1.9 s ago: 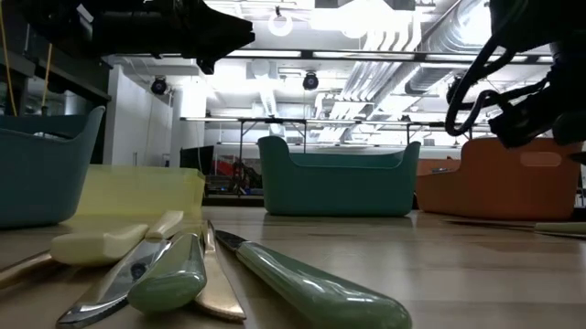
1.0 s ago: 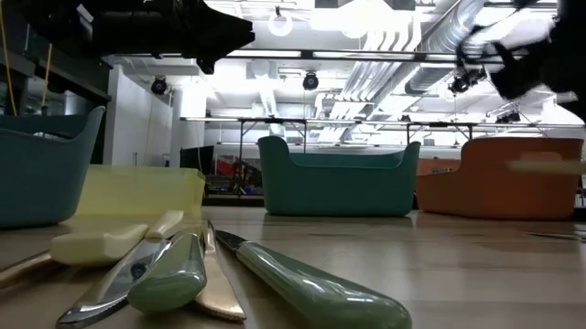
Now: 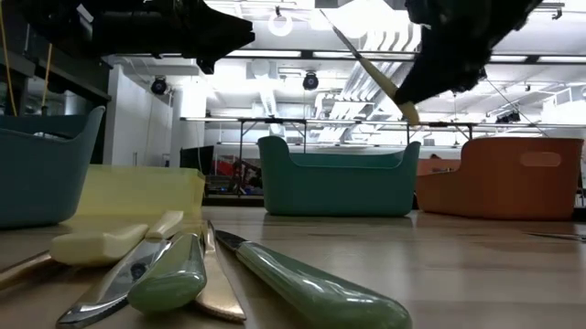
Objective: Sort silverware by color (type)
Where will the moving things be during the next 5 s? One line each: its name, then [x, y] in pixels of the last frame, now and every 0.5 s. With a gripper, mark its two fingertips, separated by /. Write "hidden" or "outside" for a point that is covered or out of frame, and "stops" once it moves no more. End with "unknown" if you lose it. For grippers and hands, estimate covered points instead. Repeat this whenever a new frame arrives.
cream-handled knife: [375, 72] [360, 59] [348, 48] [348, 45] [348, 46] [343, 50] [334, 105] [326, 123] [330, 124] [346, 140] hidden
robot's left gripper: [255, 36]/[253, 27] [255, 35]/[253, 27] [255, 29]/[253, 21] [256, 27]/[254, 19] [256, 27]/[254, 19] [256, 28]/[255, 21] [293, 68]/[295, 62] [268, 21]/[267, 12] [265, 49]/[265, 44] [268, 15]/[268, 7] outside
robot's right gripper: [396, 102]/[398, 105] [357, 83]/[358, 87] [344, 69]/[345, 72] [344, 66]/[344, 69] [344, 68]/[344, 71] [343, 69]/[344, 73] [329, 139]/[331, 141] [332, 142]/[335, 143] [332, 135]/[335, 136] [366, 154]/[368, 153] [369, 188]/[370, 187]

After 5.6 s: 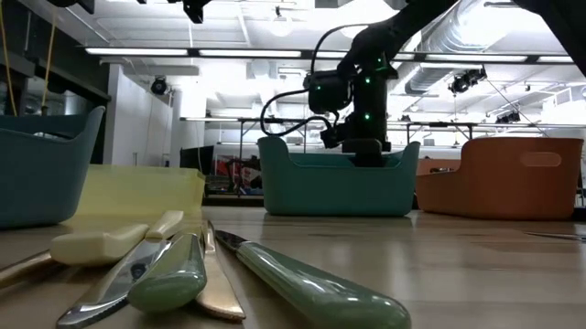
robot's left gripper: outside outside outside outside [259, 3]/outside [259, 4]/outside [259, 5]/outside [259, 7]/outside [258, 7]/outside outside [191, 49]/[159, 43]
robot's right gripper: [368, 198]/[371, 195] [343, 126]/[348, 128] [353, 15]/[353, 29] [358, 28]/[357, 40] [358, 28]/[357, 41] [358, 28]/[357, 41] [359, 30]/[358, 43] [358, 34]/[358, 46] [358, 38]/[359, 49] [359, 47]/[360, 57] [359, 47]/[360, 57]

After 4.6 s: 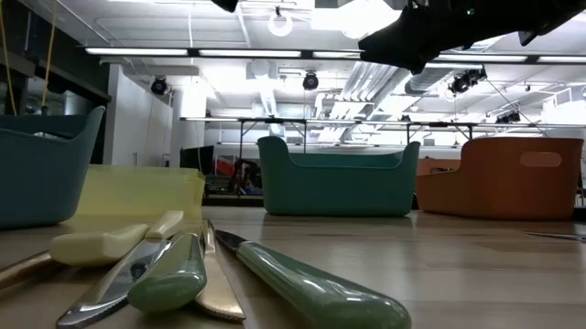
cream-handled knife: [108, 242] [108, 242] [108, 242] [96, 243] [130, 186] [176, 114] [226, 53] [279, 41] [289, 53] [322, 79] [345, 152]
slim gold utensil: [29, 266] [29, 266] [29, 266] [25, 260] [31, 258] [39, 257] [47, 256] stops
broad silver knife with ivory handle: [134, 265] [134, 265] [134, 265] [135, 265] [141, 265] [149, 265] [155, 265] stops
green-handled knife: [175, 270] [175, 270] [175, 270] [175, 270] [183, 269] [193, 269] [201, 269] stops
gold knife: [215, 275] [215, 275] [215, 275] [214, 274] [218, 275] [224, 275] stops
robot's left gripper: outside [179, 74]/[142, 70] [148, 222]/[99, 234] [136, 236]/[88, 246] [130, 254]/[93, 262] [152, 203]/[141, 205] [258, 7]/[255, 6] [288, 13]/[288, 11] [294, 13]/[295, 12] [331, 86]/[332, 86] [356, 152]/[357, 153]
robot's right gripper: [359, 47]/[360, 56] [360, 48]/[360, 58] [360, 51]/[361, 60] [361, 53]/[362, 63] [361, 54]/[362, 64] [361, 54]/[362, 64] [360, 50]/[361, 61] [359, 48]/[360, 58] [360, 47]/[360, 57] [368, 13]/[370, 23] [370, 9]/[372, 19]

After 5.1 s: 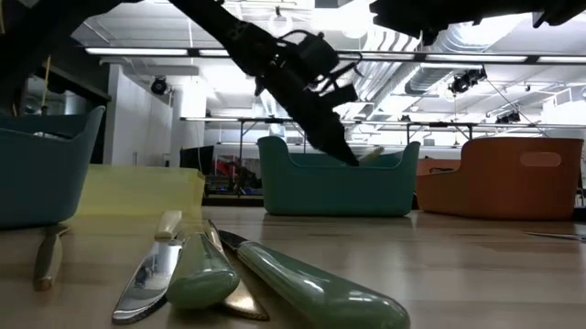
robot's left gripper: [354, 162]/[354, 163] [352, 163]/[353, 166] [325, 118]/[326, 121] [286, 24]/[285, 17] [256, 38]/[256, 32] [257, 34]/[257, 28] [258, 35]/[257, 28] [258, 36]/[257, 29] [258, 39]/[256, 32] [257, 44]/[256, 38] [257, 44]/[256, 38]
robot's right gripper: [370, 9]/[372, 19] [370, 10]/[372, 20] [370, 10]/[372, 20] [370, 11]/[372, 21] [370, 10]/[371, 22] [370, 14]/[371, 25] [370, 18]/[371, 28] [371, 18]/[371, 30] [457, 82]/[459, 97] outside outside

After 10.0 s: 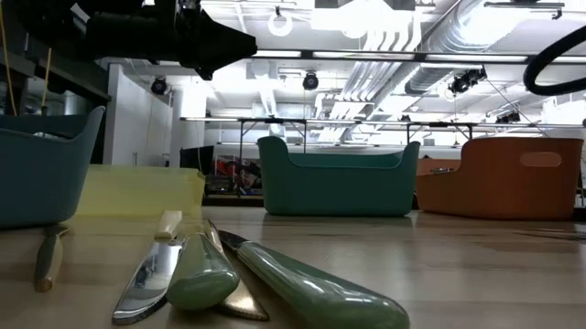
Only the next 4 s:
cream-handled knife: [570, 239] [562, 228] [554, 172] [407, 121] [324, 93] [303, 57] [304, 62] [315, 87] [342, 140]
robot's left gripper: [257, 48]/[256, 42] [257, 48]/[256, 42] [257, 47]/[256, 41] [256, 36]/[254, 29] [225, 14]/[221, 5] [247, 28]/[245, 20] stops
robot's right gripper: outside outside outside [403, 134]/[404, 137] [321, 136]/[322, 139] [299, 73]/[299, 75] [300, 85]/[301, 88] [300, 91]/[301, 94] [344, 146]/[345, 145]

